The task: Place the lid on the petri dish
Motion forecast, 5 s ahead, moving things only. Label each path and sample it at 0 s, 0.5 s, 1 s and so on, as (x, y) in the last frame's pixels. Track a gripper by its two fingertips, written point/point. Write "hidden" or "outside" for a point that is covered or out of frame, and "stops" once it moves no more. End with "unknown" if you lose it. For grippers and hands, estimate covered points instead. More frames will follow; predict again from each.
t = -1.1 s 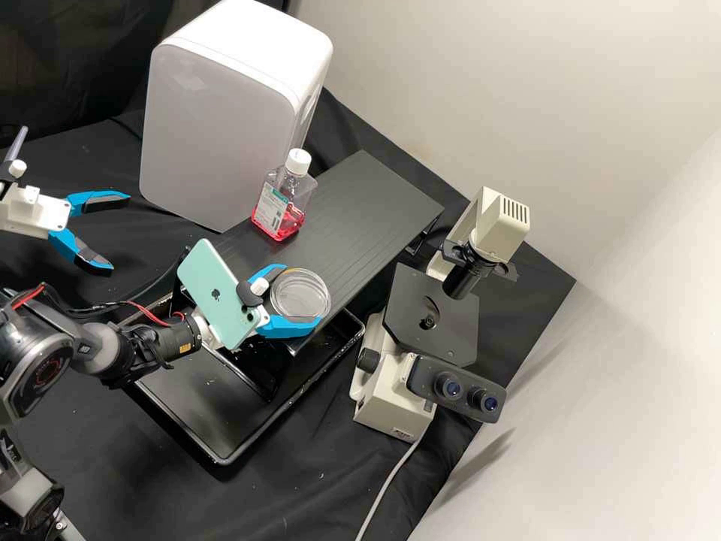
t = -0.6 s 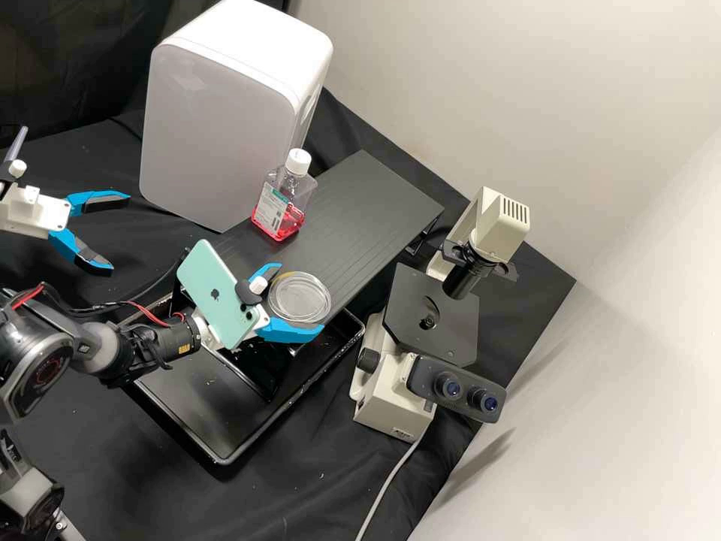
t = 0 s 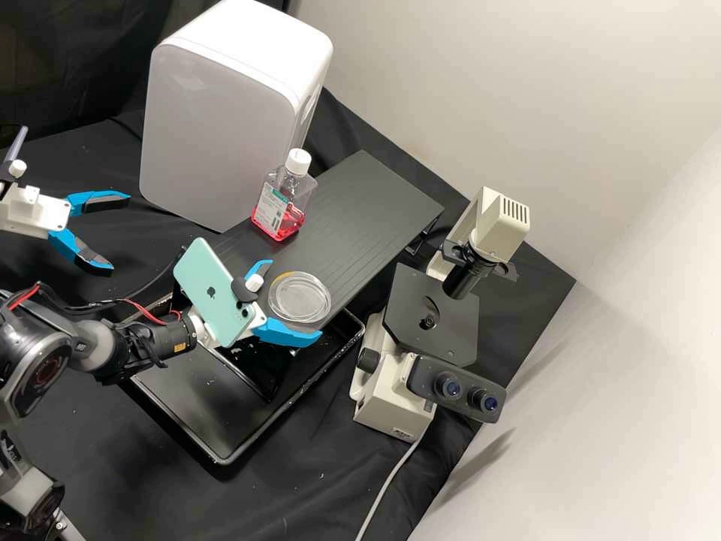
robot's right gripper: (315, 336)/(266, 263) (313, 325)/(261, 253) (315, 341)/(268, 270) (318, 344)/(273, 272) (320, 329)/(286, 278) (321, 323)/(286, 270) (322, 332)/(273, 260) (318, 324)/(265, 255) (315, 321)/(261, 253) (327, 354)/(285, 276) (327, 357)/(285, 279)

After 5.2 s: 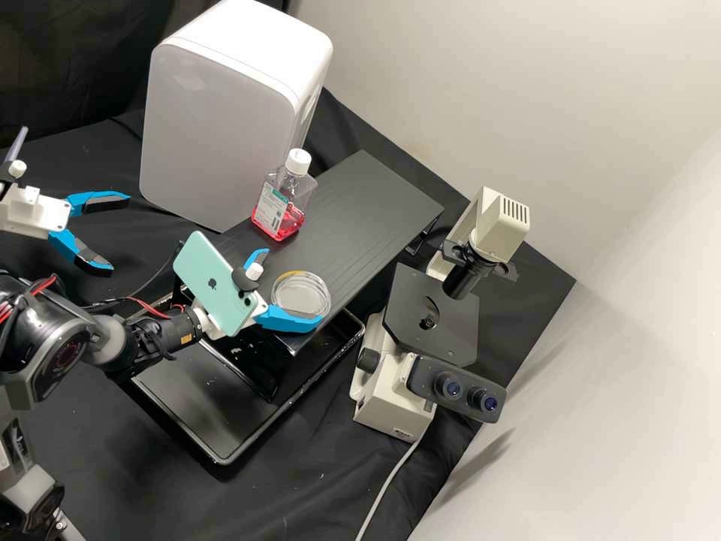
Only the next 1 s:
robot's right gripper: (316, 320)/(262, 252) (316, 325)/(263, 255) (329, 356)/(287, 277)

